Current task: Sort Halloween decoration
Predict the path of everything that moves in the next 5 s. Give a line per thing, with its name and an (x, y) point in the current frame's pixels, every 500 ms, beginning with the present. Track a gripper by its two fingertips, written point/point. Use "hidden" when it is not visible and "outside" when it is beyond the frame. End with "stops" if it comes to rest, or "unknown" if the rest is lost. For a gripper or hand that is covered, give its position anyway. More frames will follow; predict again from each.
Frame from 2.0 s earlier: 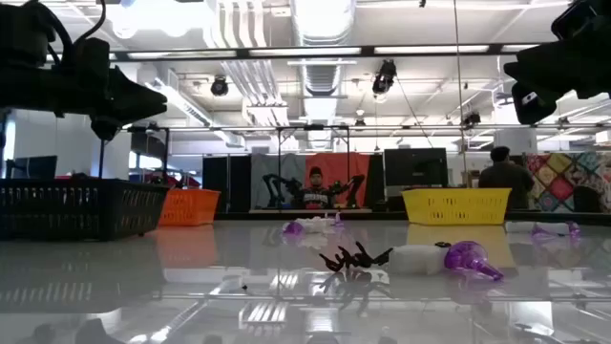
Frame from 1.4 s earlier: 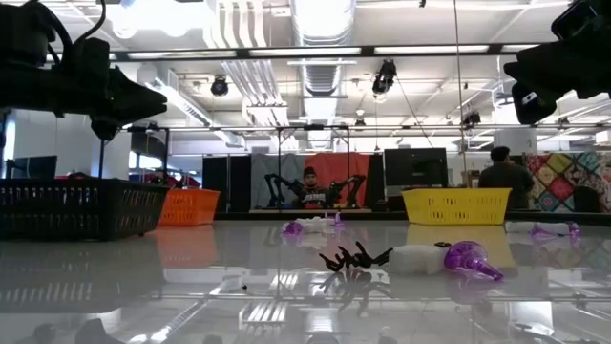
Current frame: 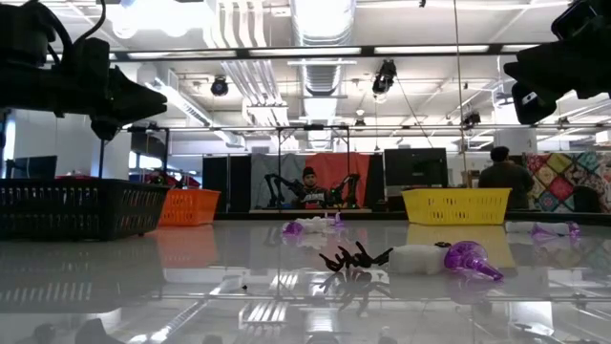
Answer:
robot's left gripper: (166, 109)/(167, 102) (166, 109)/(167, 102) (166, 109)/(167, 102) (166, 109)/(167, 102) (166, 109)/(167, 102) (166, 109)/(167, 102) (166, 104)/(167, 98) (166, 105)/(167, 99) (168, 104)/(169, 96) (176, 74)/(177, 65) (172, 49)/(175, 41)
robot's right gripper: (512, 85)/(503, 93) (511, 83)/(502, 90) (509, 77)/(500, 84) (489, 72)/(484, 78) (478, 77)/(475, 84) (475, 93)/(477, 100) (475, 85)/(477, 93) (475, 85)/(477, 93) (475, 85)/(477, 93) (476, 61)/(477, 70) (477, 16)/(476, 24)

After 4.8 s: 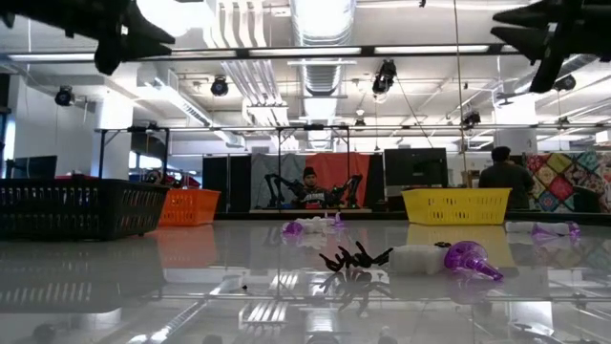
robot's left gripper: (174, 53)/(177, 45) (169, 54)/(173, 46) (161, 48)/(164, 40) (155, 64)/(157, 58) (154, 67)/(156, 61) (148, 74)/(149, 68) (147, 75)/(147, 70) (144, 78)/(145, 73) stops
robot's right gripper: (479, 28)/(479, 37) (471, 11)/(471, 16) (438, 40)/(443, 45) (376, 106)/(382, 110) (340, 151)/(345, 152) (334, 201)/(338, 198) (338, 210)/(342, 207) (337, 211)/(340, 210) (336, 226)/(339, 224) (337, 229)/(338, 229) (367, 198)/(367, 198)

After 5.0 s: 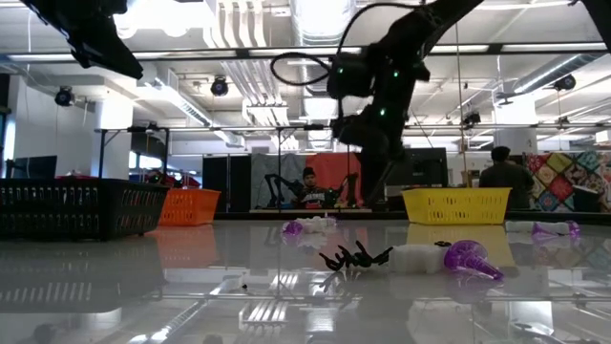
robot's left gripper: (142, 80)/(142, 75) (141, 83)/(141, 78) (152, 87)/(153, 82) (164, 94)/(164, 88) (201, 115)/(200, 107) (240, 155)/(239, 146) (266, 184)/(268, 175) (298, 205)/(302, 198) (296, 222)/(301, 215) (299, 234)/(303, 229) (303, 226)/(303, 226)
robot's right gripper: (367, 198)/(367, 198) (418, 168)/(418, 168) (452, 190)/(455, 190) (449, 189)/(458, 186) (450, 183)/(458, 181) (447, 155)/(455, 155) (447, 148)/(455, 147) stops

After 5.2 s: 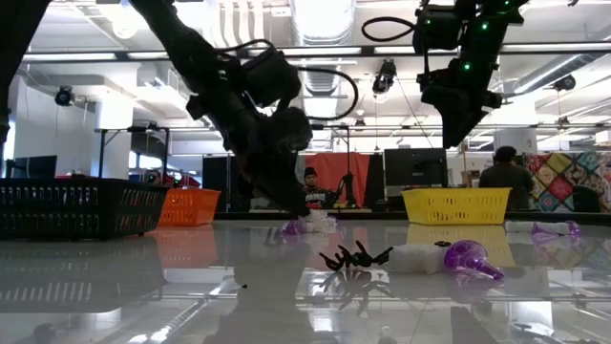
white plastic candle piece: (311, 215) (259, 183) (166, 143) hidden hidden hidden hidden hidden hidden hidden hidden
robot's left gripper: (303, 213)/(303, 213) (247, 175)/(247, 175) (152, 137)/(152, 137) (87, 159)/(87, 159) (68, 183)/(62, 179) (66, 161)/(56, 153) (92, 133)/(84, 126) (96, 125)/(89, 119) stops
robot's right gripper: (448, 149)/(454, 147) (445, 147)/(451, 146) (433, 144)/(440, 144) (427, 143)/(436, 144) (408, 134)/(418, 136) (360, 136)/(369, 142) (324, 158)/(333, 165) (302, 173)/(311, 179) (304, 206)/(314, 210) (309, 221)/(320, 223) (311, 232)/(321, 234)

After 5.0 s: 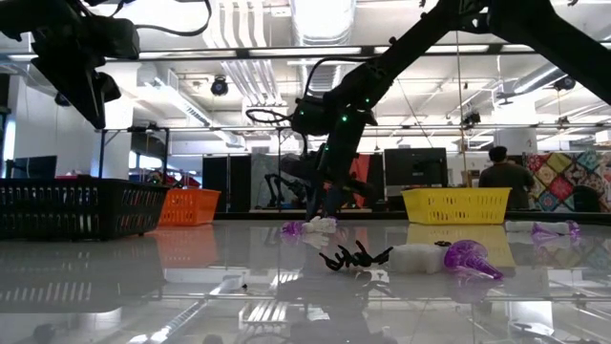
small dark decoration: hidden hidden (254, 159) (218, 146) hidden hidden hidden hidden hidden hidden hidden
robot's right gripper: (311, 232)/(321, 234) (306, 222)/(306, 222) (249, 162)/(249, 162) (212, 148)/(212, 149) (191, 163)/(192, 164) (181, 160)/(188, 168) (226, 157)/(234, 164) (326, 135)/(333, 139) (379, 124)/(384, 125) (451, 122)/(457, 122) (486, 158)/(495, 159)

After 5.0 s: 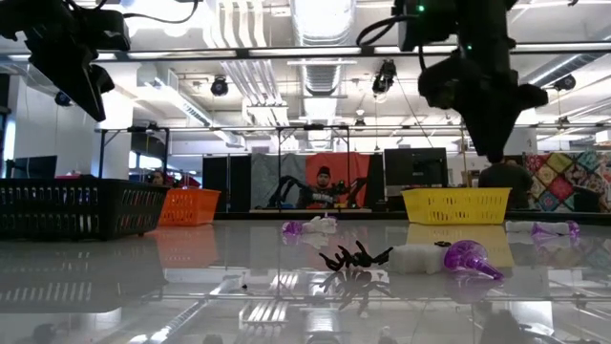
small purple plastic flame cap: (542, 231) (542, 231) (542, 231) (542, 231) (545, 231) (511, 205) (438, 169) (434, 173) (445, 186) hidden hidden
robot's right gripper: (486, 158)/(495, 159) (529, 197)/(534, 200) (530, 215)/(534, 217) (533, 233)/(543, 233) (544, 240)/(545, 240) (495, 208)/(496, 208) (430, 170)/(430, 170) (432, 176)/(432, 176) (446, 185)/(446, 185) (442, 185)/(450, 184) (406, 155)/(418, 158)

